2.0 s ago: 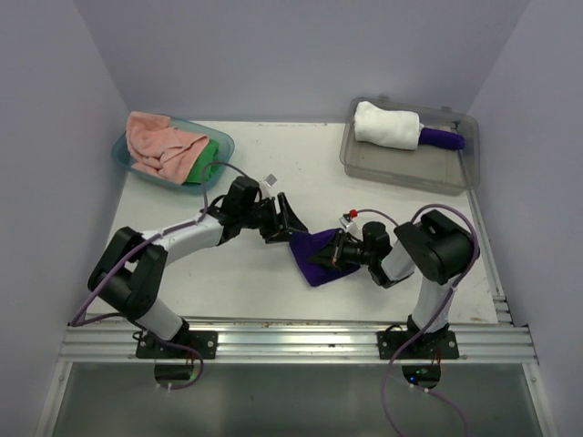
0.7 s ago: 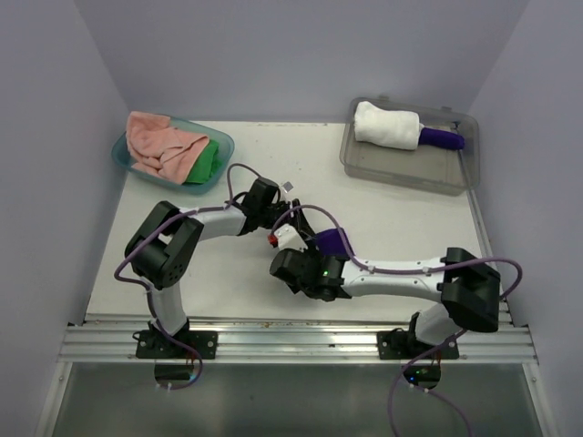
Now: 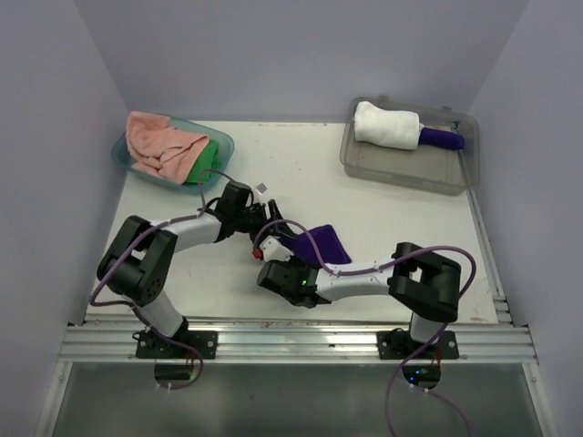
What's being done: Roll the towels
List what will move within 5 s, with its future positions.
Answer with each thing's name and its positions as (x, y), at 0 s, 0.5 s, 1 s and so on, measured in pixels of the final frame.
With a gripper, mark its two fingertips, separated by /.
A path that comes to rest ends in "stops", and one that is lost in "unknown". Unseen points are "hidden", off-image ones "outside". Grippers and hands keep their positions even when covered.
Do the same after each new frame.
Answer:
purple towel: (315, 249) (276, 257) (280, 263) (281, 266) (283, 267) (283, 267) (282, 265) (282, 262) (284, 262) (287, 264) (291, 263)
robot's left gripper: (282, 245)/(295, 236) (231, 232)/(248, 218) (235, 262)/(253, 248) (250, 269)/(267, 256) (257, 267)/(268, 256) (257, 267)/(269, 256) (258, 264)/(270, 253) (256, 260)/(269, 249) (251, 255)/(267, 242) (267, 265)/(282, 255) (284, 255)/(295, 248)
robot's right gripper: (301, 265)/(303, 264) (267, 272)/(269, 270) (275, 272)/(277, 271) (275, 274)/(276, 274) (278, 273)/(286, 273) (285, 273)/(304, 264) (262, 285)/(276, 265) (274, 269)/(275, 269) (282, 260)/(283, 260) (284, 266)/(285, 266) (290, 265)/(292, 265)

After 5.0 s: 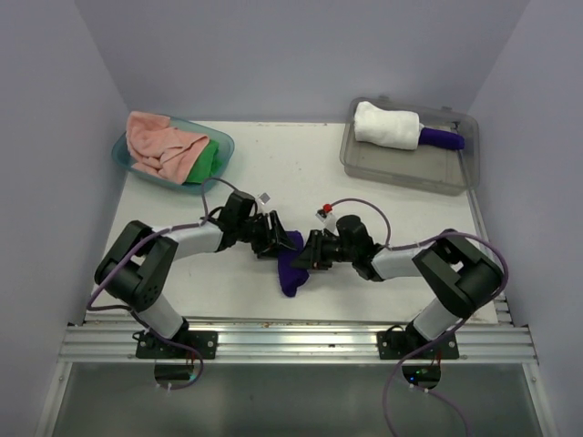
purple towel: (291, 263) (297, 260) (296, 259) (295, 259) (294, 257) (321, 241) (348, 225) (395, 171) (418, 160) (425, 160) (434, 157)
robot's left gripper: (285, 255)/(296, 248) (290, 251)/(300, 245) (288, 253)/(298, 246) (286, 253)/(297, 246) (279, 252)/(294, 242) (251, 229)/(266, 218) (245, 227)/(260, 215) (246, 222)/(261, 211) (249, 215)/(263, 204) stops
robot's right gripper: (290, 265)/(293, 265) (294, 258)/(316, 253) (279, 273)/(301, 258) (286, 270)/(303, 258) (296, 264)/(301, 260) (316, 252)/(322, 249) (354, 214)/(361, 214) (409, 160)/(415, 164) (425, 157)/(428, 162) (425, 159)/(427, 164) (436, 151)/(437, 157)

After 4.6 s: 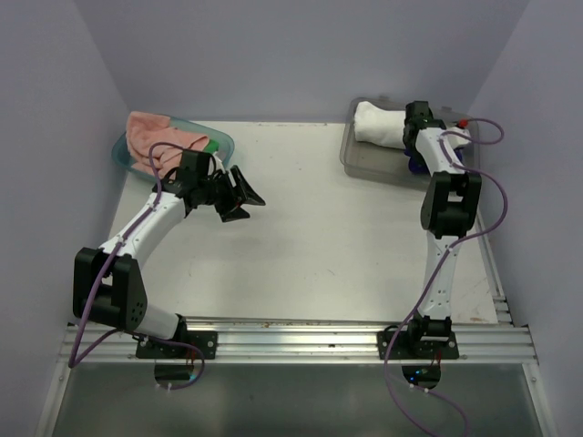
purple towel: (430, 159) (435, 157) (441, 154) stops
pink towel: (164, 147) (164, 147) (164, 147) (164, 147) (164, 147) (164, 147) (164, 147) (165, 150) (167, 145) (167, 125) (205, 148)
robot's left gripper: (250, 214)/(264, 203) (251, 217)/(264, 205) (254, 220)/(268, 208) (257, 223)/(271, 211) (258, 224)/(272, 212) (255, 225)/(270, 215) (208, 181)/(230, 169) (160, 153)/(181, 140) (171, 142)/(171, 142) (155, 67)/(155, 67) (229, 99)/(229, 99)
robot's right gripper: (428, 157)/(429, 162) (436, 152)/(437, 158) (436, 149)/(437, 155) (435, 147)/(437, 158) (445, 139)/(449, 161) (436, 123)/(452, 143) (348, 174)/(376, 177) (346, 204)/(374, 204) (351, 203)/(380, 204) (361, 200)/(392, 203) (390, 193)/(420, 205)

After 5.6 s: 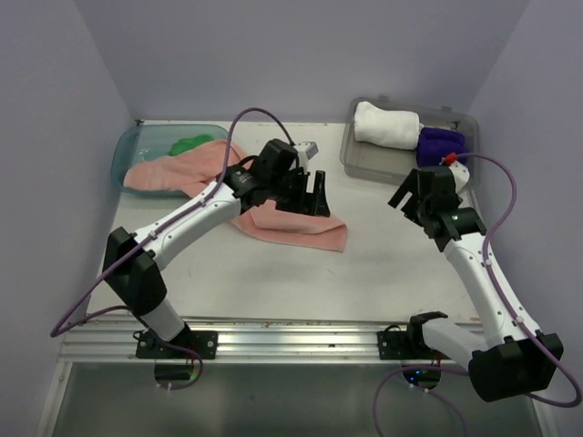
pink towel: (246, 197) (246, 197) (246, 196) (239, 183) (212, 150) (211, 156) (278, 237) (286, 243) (286, 243) (290, 236) (286, 203)
robot's left gripper: (304, 209)/(328, 212) (204, 195)/(229, 185) (215, 207)/(218, 205) (211, 178)/(211, 178) (149, 100)/(149, 100) (137, 66)/(137, 66) (235, 190)/(250, 186) (213, 239)/(229, 231) (204, 282)/(220, 270) (216, 250)/(216, 250) (205, 199)/(205, 199)
robot's right gripper: (396, 200)/(423, 216) (350, 223)/(378, 228) (338, 234)/(364, 238) (327, 222)/(327, 222) (311, 119)/(311, 119) (335, 106)/(335, 106) (382, 206)/(389, 208) (385, 226)/(397, 231) (365, 241)/(386, 247) (371, 252)/(376, 254) (376, 217)/(376, 217)

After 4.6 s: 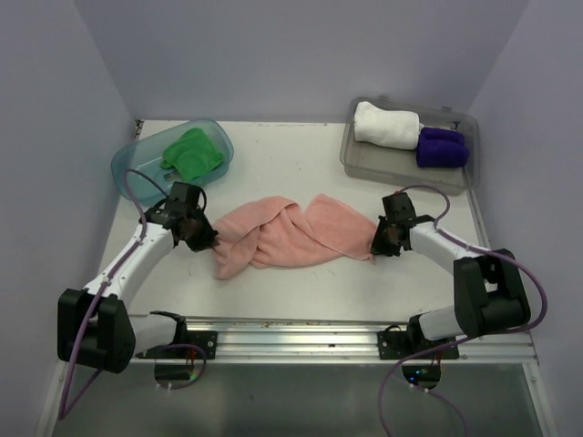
pink towel: (291, 234) (284, 192) (297, 195) (297, 203) (296, 204) (290, 208) (283, 212) (287, 221) (294, 230) (298, 238) (297, 239)
robot's left gripper: (216, 243)/(216, 243) (195, 172)/(195, 172) (170, 212)/(195, 198) (181, 241)/(200, 228) (194, 243)/(202, 236) (176, 230)/(176, 230) (170, 235)/(170, 235) (168, 201)/(169, 201) (164, 208)/(164, 208) (172, 238)/(172, 238) (171, 238)/(171, 238)
robot's right gripper: (373, 252)/(373, 252) (382, 171)/(382, 171) (406, 213)/(427, 226) (398, 229)/(421, 242) (392, 229)/(414, 241) (389, 244)/(409, 259) (390, 247)/(404, 261) (402, 192)/(403, 192) (412, 224)/(413, 224) (400, 253)/(414, 267) (399, 284)/(412, 297)

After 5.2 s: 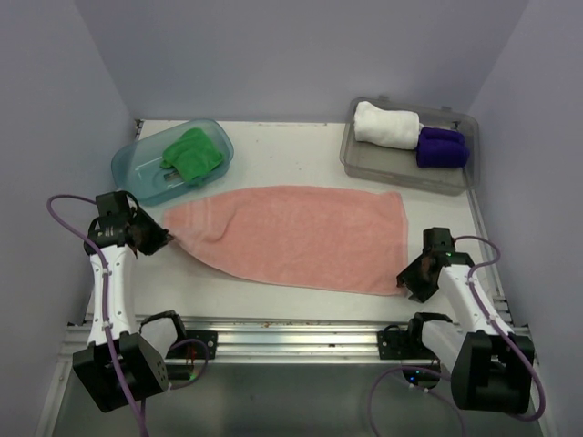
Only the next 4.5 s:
pink towel: (297, 239) (283, 212) (295, 219) (307, 227) (295, 258) (290, 248) (287, 242) (288, 245) stops
robot's left gripper: (171, 238)/(171, 238) (157, 199)/(157, 199) (117, 126)/(117, 126) (105, 150)/(105, 150) (169, 234)/(169, 234) (163, 203)/(163, 203) (169, 245)/(169, 245) (169, 259)/(169, 259) (169, 263)/(170, 263) (172, 270)/(172, 270)
robot's right gripper: (399, 286)/(409, 296) (421, 203)/(421, 203) (493, 143)/(493, 143) (529, 187)/(529, 187) (425, 210)/(425, 210) (416, 176)/(416, 176) (418, 234)/(418, 234) (422, 249)/(422, 249) (422, 252)/(422, 252) (419, 262)/(419, 262)

